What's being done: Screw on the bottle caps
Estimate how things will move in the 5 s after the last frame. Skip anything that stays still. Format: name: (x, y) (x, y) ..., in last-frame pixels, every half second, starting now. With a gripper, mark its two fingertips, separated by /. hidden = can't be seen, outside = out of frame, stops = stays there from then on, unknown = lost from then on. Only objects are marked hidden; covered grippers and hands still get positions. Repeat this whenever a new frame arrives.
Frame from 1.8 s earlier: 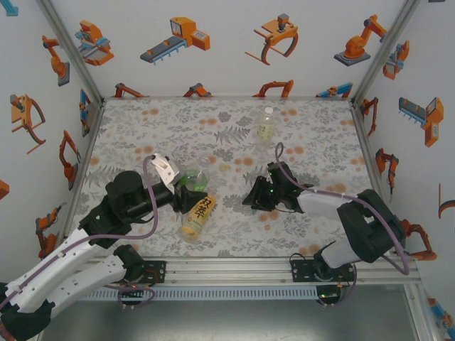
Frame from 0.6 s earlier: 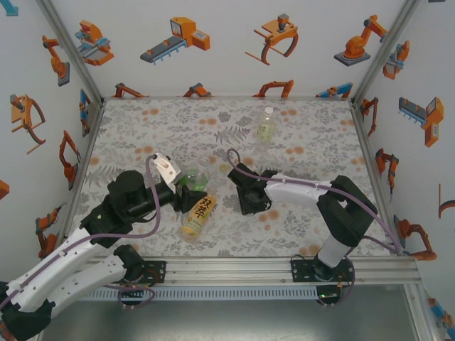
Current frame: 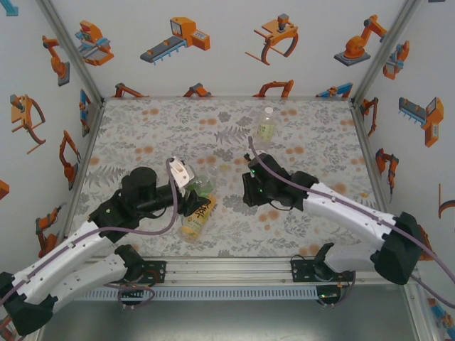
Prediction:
clear bottle with green label: (200, 188) (198, 198) (197, 202) (197, 204) (198, 204) (198, 205) (198, 207) (198, 206) (199, 205) stops
translucent white cap: (249, 204) (239, 190) (231, 194) (225, 198) (223, 196) (222, 198) (221, 202) (221, 201) (221, 199) (221, 196) (221, 195)
robot's left gripper: (204, 179)/(211, 192) (205, 189)/(209, 206) (206, 195)/(207, 212) (206, 194)/(208, 212) (206, 195)/(208, 212) (207, 196)/(208, 213) (208, 199)/(209, 217) (208, 201)/(209, 219) (208, 194)/(210, 211) stops
robot's right gripper: (243, 188)/(251, 186) (234, 178)/(240, 171) (227, 190)/(228, 179) (222, 198)/(222, 186) (219, 195)/(220, 183) (217, 197)/(218, 186) (217, 204)/(216, 192) (217, 207)/(216, 194) (218, 180)/(224, 179) (220, 175)/(231, 176) (220, 189)/(227, 171)

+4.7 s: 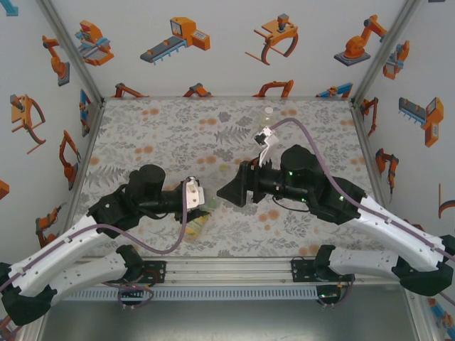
robot's right gripper: (221, 176)/(233, 170) (218, 200)/(220, 178) (216, 203)/(214, 186) (216, 196)/(217, 184) (226, 175)/(233, 176) (225, 171)/(237, 168) (219, 194)/(222, 175) (215, 202)/(215, 185) (215, 199)/(215, 187) (220, 177)/(226, 175) (222, 170)/(231, 172)

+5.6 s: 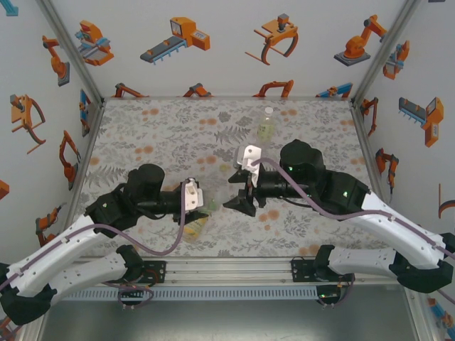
clear bottle with green label: (198, 203) (198, 204) (199, 204) (200, 202) (200, 199) (218, 185) (242, 167) (265, 150) (271, 143) (278, 140) (284, 136)
translucent white cap: (221, 196) (221, 198) (221, 198) (219, 196) (217, 191) (232, 174) (251, 152) (269, 131) (274, 124) (281, 122) (287, 119)
robot's left gripper: (212, 195)/(213, 212) (212, 197)/(212, 214) (211, 198)/(212, 215) (209, 193)/(211, 210) (207, 190)/(210, 206) (207, 188)/(210, 204) (205, 179)/(213, 204) (187, 172)/(203, 188) (179, 175)/(195, 187) stops
robot's right gripper: (220, 195)/(224, 175) (218, 203)/(218, 186) (214, 199)/(215, 187) (219, 179)/(225, 176) (221, 174)/(228, 176) (220, 173)/(227, 175) (243, 159)/(251, 161) (267, 135)/(276, 135) (268, 128)/(276, 128) (284, 121)/(292, 121) (284, 116)/(292, 116)

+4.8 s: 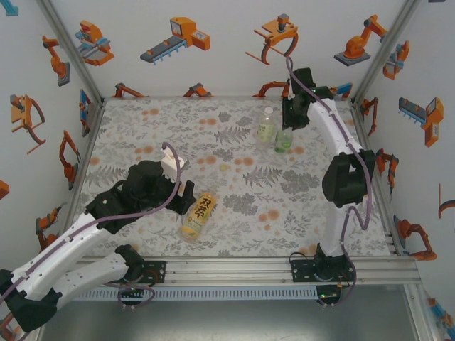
bottle with yellow label: (198, 216) (198, 216) (198, 216) (198, 216) (198, 216) (196, 214) (187, 201) (164, 190) (152, 187) (151, 190) (157, 191)
pale yellow cap: (223, 168) (223, 168) (223, 168) (223, 168) (223, 168) (223, 168) (223, 168) (223, 168) (223, 168) (223, 168) (235, 182)
robot's left gripper: (180, 176)/(197, 187) (180, 177)/(196, 187) (179, 177)/(197, 189) (190, 192)/(208, 203) (194, 207)/(211, 217) (196, 210)/(209, 217) (189, 198)/(202, 204) (158, 182)/(171, 188) (151, 186)/(164, 192) (150, 187)/(163, 193) (155, 187)/(168, 193)
robot's right gripper: (285, 117)/(293, 117) (284, 115)/(292, 115) (283, 114)/(294, 114) (292, 103)/(305, 103) (295, 113)/(308, 115) (296, 111)/(309, 113) (265, 114)/(277, 114) (225, 138)/(236, 135) (216, 152)/(226, 149) (216, 158)/(224, 156) (228, 172)/(235, 170)

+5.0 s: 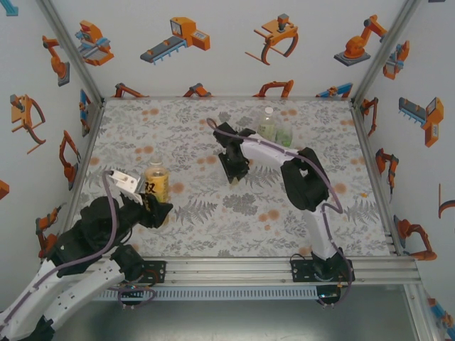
bottle with yellow label: (157, 191) (181, 185) (183, 185) (185, 185) (186, 185) (186, 185) (185, 185) stops
pale yellow cap: (235, 182) (253, 215) (252, 215) (251, 215) (251, 215) (251, 215) (246, 211) stops
robot's left gripper: (155, 187)/(168, 193) (178, 183)/(190, 189) (182, 181)/(194, 187) (183, 181)/(195, 187) (184, 181)/(195, 187) (183, 181)/(195, 187) (183, 181)/(195, 187) stops
robot's right gripper: (228, 172)/(234, 170) (247, 204)/(254, 202) (245, 203)/(255, 201) (243, 201)/(253, 200) (243, 202)/(253, 201) (245, 205)/(253, 204) (242, 200)/(245, 200) (252, 192)/(260, 195) (243, 191)/(253, 192) (244, 200)/(254, 199) (243, 198)/(253, 197)

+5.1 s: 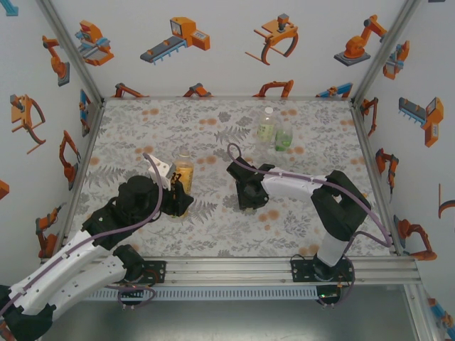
bottle with yellow label: (182, 184) (185, 187) (192, 193) (191, 205) (191, 207) (191, 209) (191, 209) (191, 209) (193, 205) (195, 199) (198, 197)
pale yellow cap: (249, 210) (247, 205) (246, 192) (234, 179) (226, 189) (219, 200) (218, 204) (217, 204) (217, 199) (219, 190) (220, 188)
robot's left gripper: (179, 181)/(191, 187) (180, 182)/(192, 187) (190, 187)/(199, 199) (194, 198)/(196, 215) (192, 202)/(193, 219) (191, 203)/(192, 220) (191, 203)/(192, 220) (192, 204)/(193, 221) (193, 202)/(195, 219) (196, 192)/(198, 209) (203, 191)/(205, 207)
robot's right gripper: (243, 198)/(252, 197) (243, 197)/(251, 196) (240, 177)/(247, 174) (230, 171)/(234, 163) (219, 197)/(218, 185) (213, 204)/(212, 192) (213, 208)/(211, 197) (211, 210)/(209, 198) (211, 199)/(213, 188) (223, 174)/(229, 176) (224, 169)/(237, 172)

